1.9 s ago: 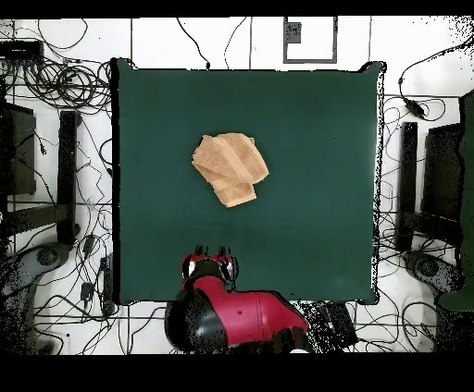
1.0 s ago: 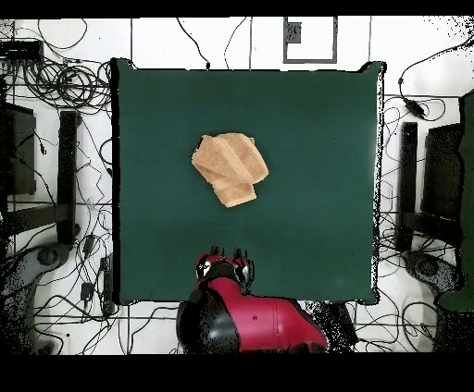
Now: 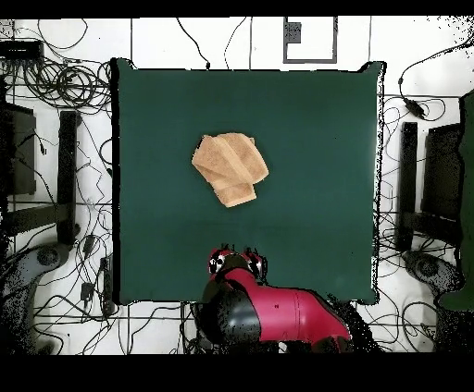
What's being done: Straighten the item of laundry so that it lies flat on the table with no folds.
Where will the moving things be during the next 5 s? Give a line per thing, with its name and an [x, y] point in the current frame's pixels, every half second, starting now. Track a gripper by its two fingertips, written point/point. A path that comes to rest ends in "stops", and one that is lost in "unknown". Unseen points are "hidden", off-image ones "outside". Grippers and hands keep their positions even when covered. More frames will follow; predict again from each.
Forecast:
gripper: [232, 245]/[247, 248] [229, 247]/[245, 249] [224, 258]/[240, 259] [219, 274]/[235, 275] [225, 276]/[241, 277] [238, 253]/[253, 255] [250, 214]/[266, 217] [256, 188]/[272, 192] [260, 174]/[276, 178] [255, 158]/[270, 161] [238, 144]/[253, 146]

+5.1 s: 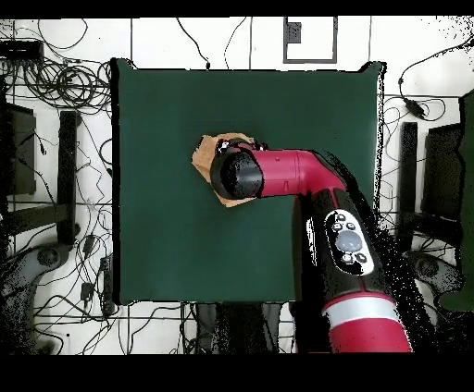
gripper: [236, 142]/[251, 144] [237, 141]/[253, 143] [240, 141]/[256, 143] [254, 142]/[269, 145] [265, 143]/[281, 147] [273, 148]/[288, 152] [272, 148]/[287, 152] [268, 152]/[283, 155] [252, 163]/[266, 165] [250, 168]/[264, 170] [254, 167]/[267, 170]

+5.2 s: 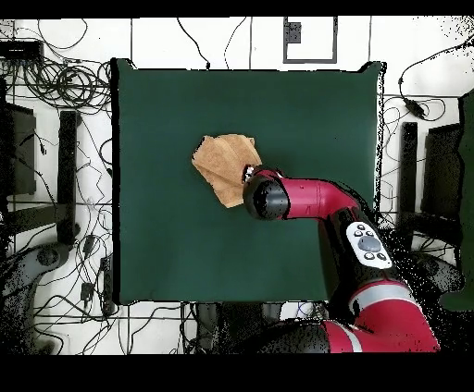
gripper: [256, 167]/[270, 170] [260, 166]/[274, 169] [262, 164]/[276, 167] [263, 163]/[276, 166] [263, 163]/[276, 166] [265, 164]/[274, 166] [269, 165]/[269, 165] stops

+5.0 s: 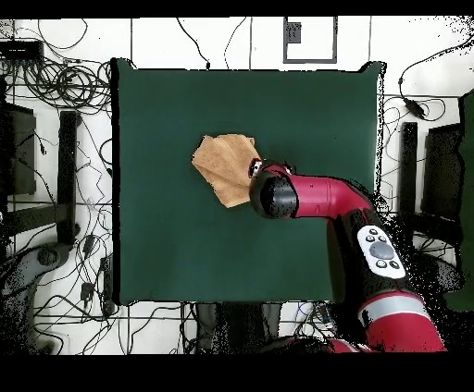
gripper: [272, 161]/[272, 161] [274, 158]/[274, 158] [273, 158]/[273, 158] [266, 157]/[281, 160] [266, 157]/[281, 160] [264, 159]/[279, 162] [257, 167]/[271, 170] [256, 166]/[270, 168] [257, 166]/[269, 168] [265, 167]/[265, 167] [265, 167]/[265, 167]

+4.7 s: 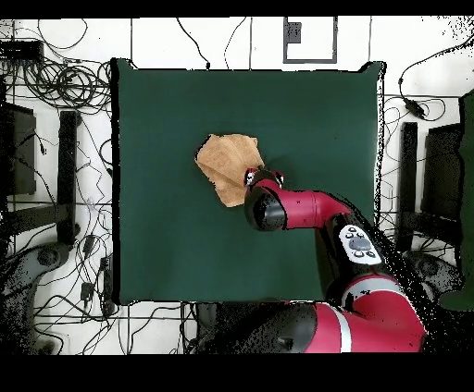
tan towel: [231, 167] [231, 167] [231, 167] [232, 167] [232, 168] [235, 170] [237, 171] [234, 171] [224, 170] [217, 169] [209, 169]
gripper: [265, 167]/[265, 167] [265, 167]/[265, 167] [265, 168]/[265, 168] [266, 169]/[266, 169] [268, 172]/[268, 172] [273, 184]/[273, 184] [273, 185]/[273, 185] [255, 190]/[255, 190] [209, 193]/[209, 193] [170, 183]/[170, 183] [152, 177]/[152, 177]

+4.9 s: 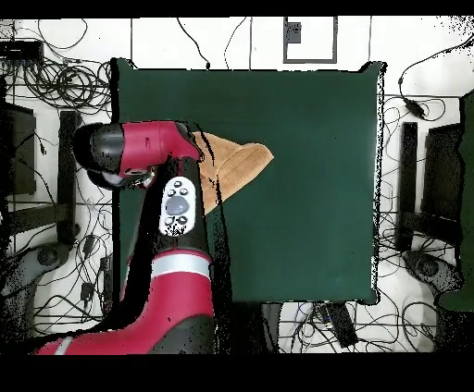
tan towel: [210, 169] [206, 169] [202, 169] [201, 169] [200, 169] [199, 168] [199, 164] stops
gripper: [154, 178]/[154, 178] [145, 173]/[145, 173] [138, 163]/[138, 163] [133, 157]/[133, 157] [130, 153]/[130, 153] [128, 152]/[128, 152] [128, 148]/[128, 148] [155, 141]/[155, 141] [186, 144]/[186, 144] [185, 147]/[185, 147] [219, 153]/[219, 153]

